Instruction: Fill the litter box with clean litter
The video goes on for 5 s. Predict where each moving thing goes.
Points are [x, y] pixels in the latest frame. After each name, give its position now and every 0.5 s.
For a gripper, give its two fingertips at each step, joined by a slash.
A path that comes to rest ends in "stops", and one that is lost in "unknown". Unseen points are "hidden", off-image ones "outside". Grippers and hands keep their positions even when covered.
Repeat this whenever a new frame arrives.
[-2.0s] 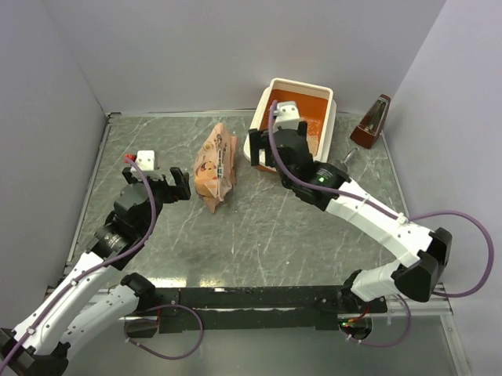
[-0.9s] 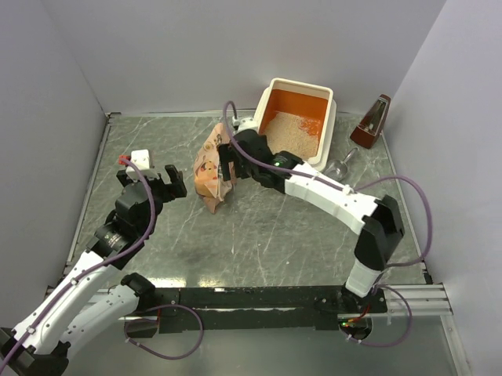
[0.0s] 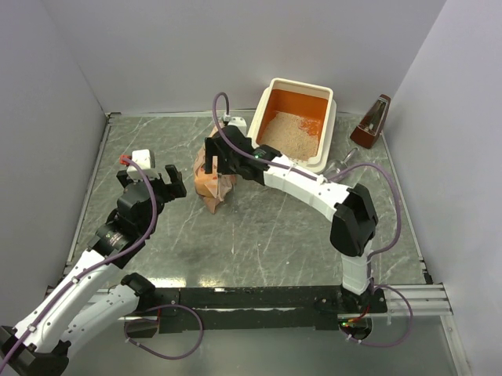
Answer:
long metal bag clip: [219, 175] [222, 176] [233, 179] [261, 187] [303, 214] [319, 230] stops
robot's right gripper: [208, 166]/[233, 165] [220, 170]/[224, 170] [227, 171]/[227, 171] [261, 177]/[261, 177] [314, 213]/[314, 213] [313, 224]/[328, 229] [294, 199]/[312, 204] [250, 192]/[266, 196] [229, 181]/[242, 187] [218, 179]/[229, 185] [209, 178]/[219, 183]

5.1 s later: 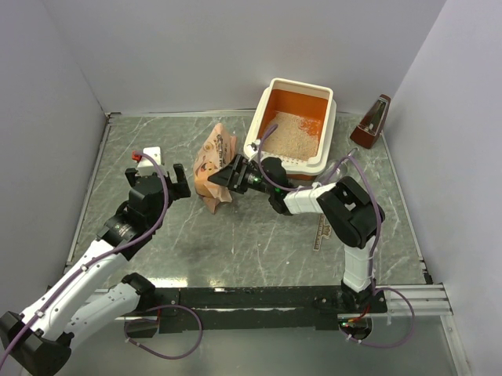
peach cat litter bag: [215, 167] [215, 167] [215, 166] [216, 167] [220, 174] [229, 194] [246, 221] [254, 231] [258, 237] stops
robot's left gripper: [153, 178]/[183, 175] [154, 178]/[184, 175] [154, 178]/[184, 175] [154, 178]/[184, 176] [149, 178]/[179, 174] [151, 176]/[181, 172] [184, 153]/[213, 156] [234, 164]/[252, 179] [258, 170]/[264, 186] [267, 187]/[269, 201] [268, 194]/[270, 207]
robot's right gripper: [209, 178]/[219, 183] [206, 184]/[219, 186] [196, 182]/[213, 179] [206, 179]/[206, 179] [220, 184]/[220, 184] [236, 211]/[236, 211] [257, 238]/[257, 238] [262, 256]/[262, 256] [262, 264]/[262, 264] stops

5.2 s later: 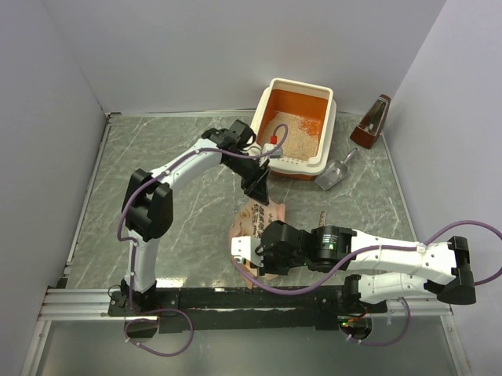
peach cat litter bag: [256, 238] [251, 237] [234, 217] [229, 212] [229, 213] [229, 214] [230, 215] [225, 213] [214, 209] [217, 197] [221, 192]
robot's left gripper: [268, 198]/[269, 205] [261, 198]/[261, 198] [224, 176]/[224, 176] [219, 177]/[219, 177] [220, 179]/[220, 179] [220, 179]/[220, 179] [214, 169]/[219, 175] [171, 143]/[192, 150] [154, 158]/[178, 160] stops
robot's right gripper: [261, 265]/[261, 265] [260, 259]/[260, 259] [253, 207]/[272, 185] [249, 175]/[267, 157] [245, 183]/[255, 166] [240, 190]/[248, 175] [227, 193]/[227, 193] [211, 180]/[211, 180] [205, 176]/[205, 176] [206, 165]/[206, 165] [211, 152]/[211, 152]

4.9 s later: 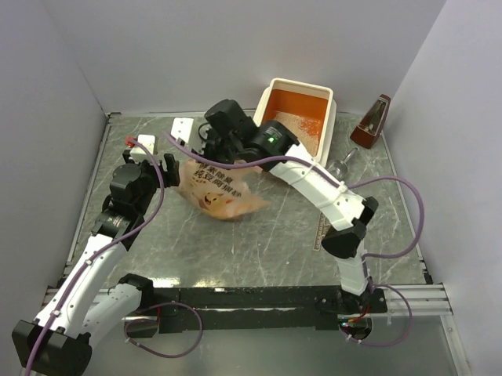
peach cat litter bag: [220, 188] [224, 203] [224, 196] [217, 195] [217, 195] [217, 195] [217, 195] [217, 196] [217, 199] [211, 197] [210, 194]
robot's left gripper: [153, 159]/[177, 162] [153, 160]/[177, 162] [150, 160]/[175, 162] [148, 160]/[174, 162] [158, 159]/[184, 165] [179, 127]/[202, 151] [210, 142]/[221, 167] [218, 161]/[226, 179] [214, 168]/[214, 168] [210, 165]/[210, 165] [207, 182]/[207, 183]
robot's right gripper: [210, 157]/[210, 157] [208, 159]/[208, 159] [203, 171]/[203, 171] [191, 169]/[199, 153] [234, 157]/[249, 134] [255, 179]/[271, 159] [267, 196]/[284, 178] [266, 200]/[283, 185] [264, 199]/[282, 185] stops

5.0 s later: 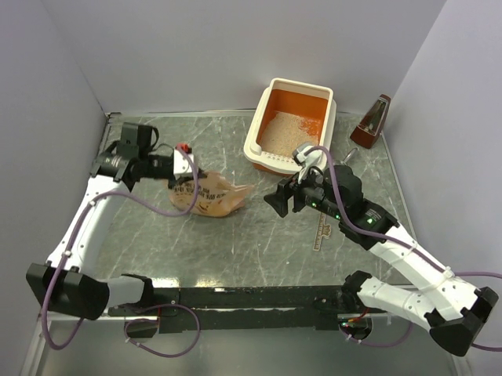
peach cat litter bag: [209, 193] [212, 200] [211, 201] [210, 201] [210, 201] [210, 196] [209, 190] [206, 179] stops
robot's left gripper: [207, 176]/[207, 176] [206, 194]/[206, 194] [206, 190]/[206, 190] [206, 190]/[206, 191] [203, 188]/[203, 189] [202, 175]/[202, 176] [201, 170]/[202, 173] [191, 157]/[206, 186] [169, 144]/[195, 168] [156, 138]/[185, 150] [159, 139]/[187, 151]
robot's right gripper: [264, 197]/[281, 182] [247, 192]/[247, 192] [222, 192]/[222, 192] [215, 193]/[215, 193] [208, 194]/[215, 182] [210, 190]/[219, 177] [226, 172]/[244, 155] [305, 135]/[333, 138] [350, 157]/[368, 172] [342, 170]/[353, 182] [340, 170]/[346, 177]

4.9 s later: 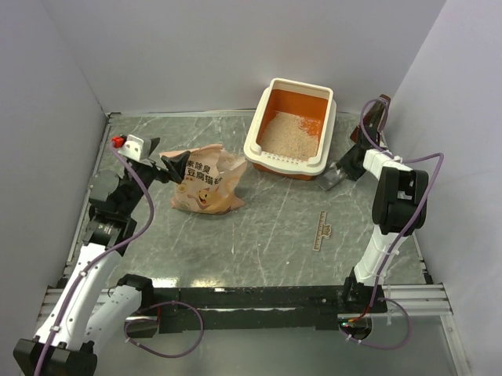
metal scoop: [335, 171] [334, 170] [334, 149] [318, 132] [276, 121] [240, 115] [220, 119] [207, 120] [217, 131] [228, 144] [237, 162]
robot's left gripper: [160, 139]/[188, 151] [157, 138]/[186, 150] [163, 134]/[191, 143] [187, 138]/[207, 150] [198, 146]/[213, 161] [189, 144]/[205, 160] [185, 141]/[203, 158] [186, 142]/[199, 154] [189, 145]/[189, 145] [197, 153]/[197, 153] [208, 164]/[208, 164]
robot's right gripper: [339, 169]/[347, 177] [343, 177]/[343, 177] [354, 151]/[354, 151] [330, 133]/[330, 133] [286, 117]/[286, 117] [247, 116]/[247, 116] [229, 119]/[229, 119] [222, 123]/[222, 123] [219, 130]/[219, 130] [264, 143]/[284, 140] [274, 204]/[291, 186]

